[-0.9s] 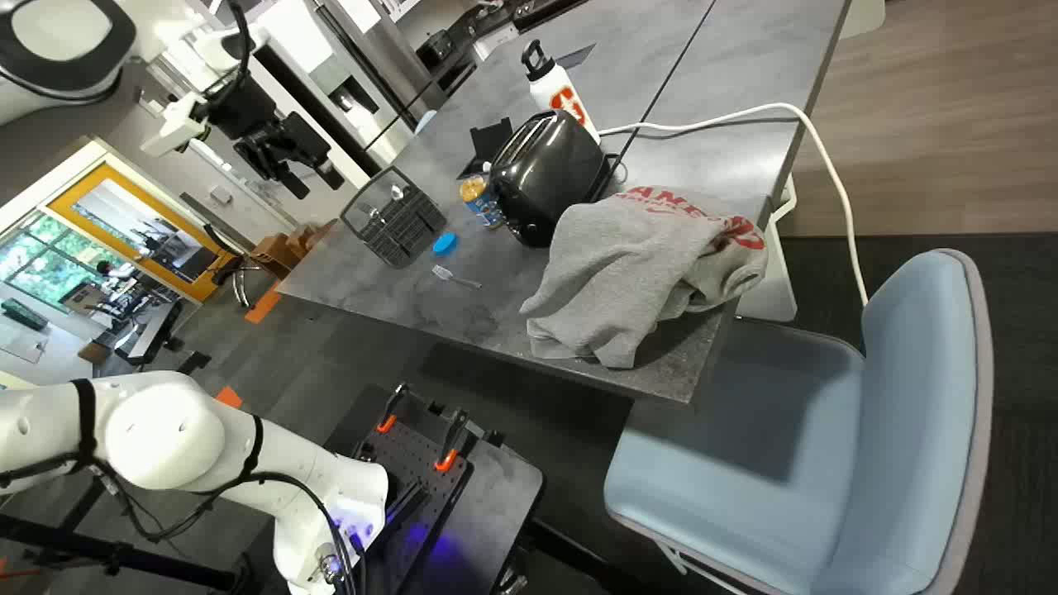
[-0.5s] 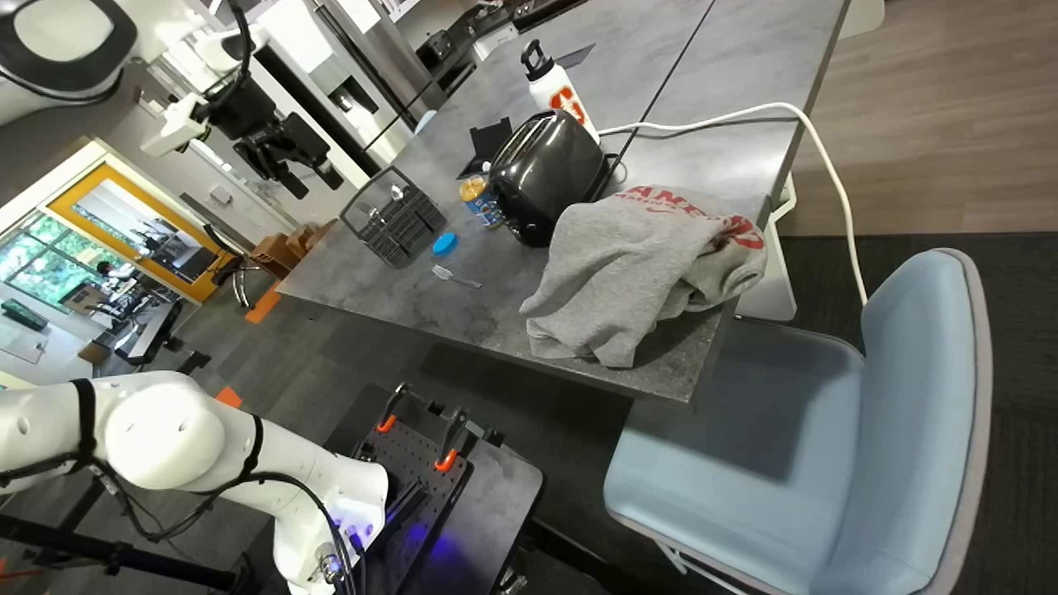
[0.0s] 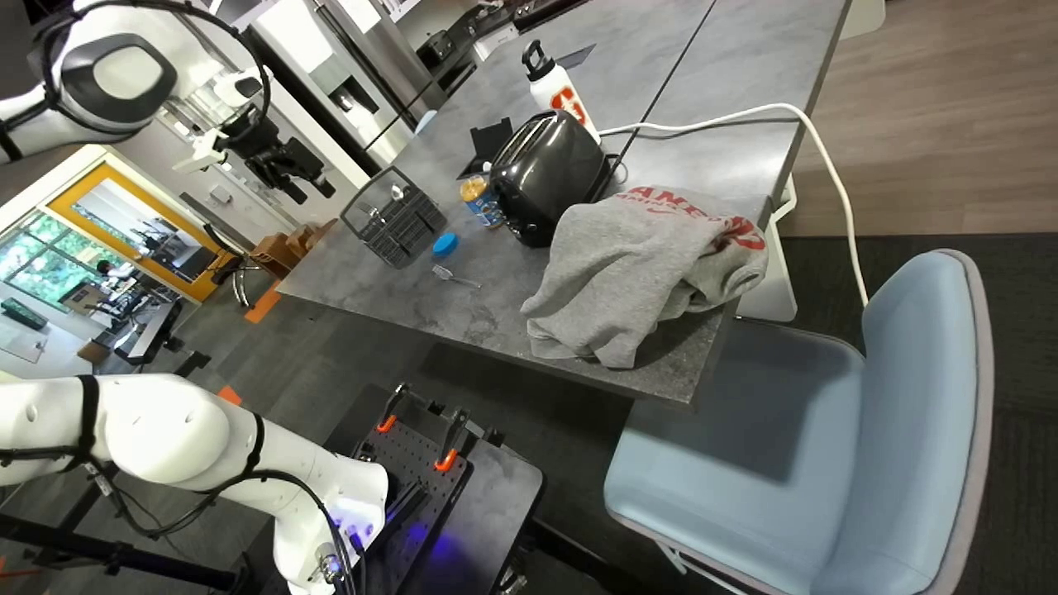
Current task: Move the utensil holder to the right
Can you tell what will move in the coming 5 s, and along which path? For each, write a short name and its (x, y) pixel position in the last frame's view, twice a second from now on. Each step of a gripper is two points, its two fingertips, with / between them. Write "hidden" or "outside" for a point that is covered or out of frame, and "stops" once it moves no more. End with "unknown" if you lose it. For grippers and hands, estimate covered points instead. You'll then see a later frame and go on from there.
gripper: (332, 194)/(306, 200) (340, 214)/(320, 217) (344, 214)/(326, 217) (342, 203)/(335, 196) (334, 202)/(331, 195) (337, 204)/(334, 197) (342, 195)/(334, 186) (356, 195)/(347, 186) (367, 192)/(359, 183) stops

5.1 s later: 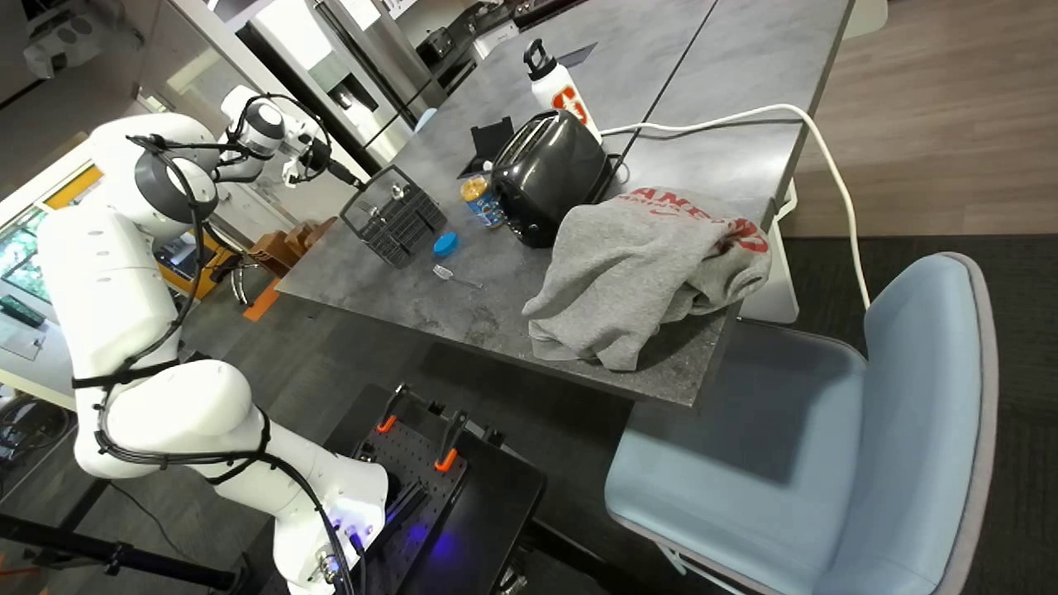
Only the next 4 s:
dark gray utensil holder basket: (397, 220) (397, 220) (394, 221) (387, 214) (384, 207) (391, 200) (409, 197) (418, 205) (420, 208)
gripper: (367, 189)/(360, 184) (371, 192)/(368, 190) (368, 193)/(367, 192) (353, 187)/(352, 185) (350, 181)/(351, 178) (359, 175)/(359, 172) (380, 167)/(380, 164) (391, 174)/(391, 172) (382, 174)/(383, 166)

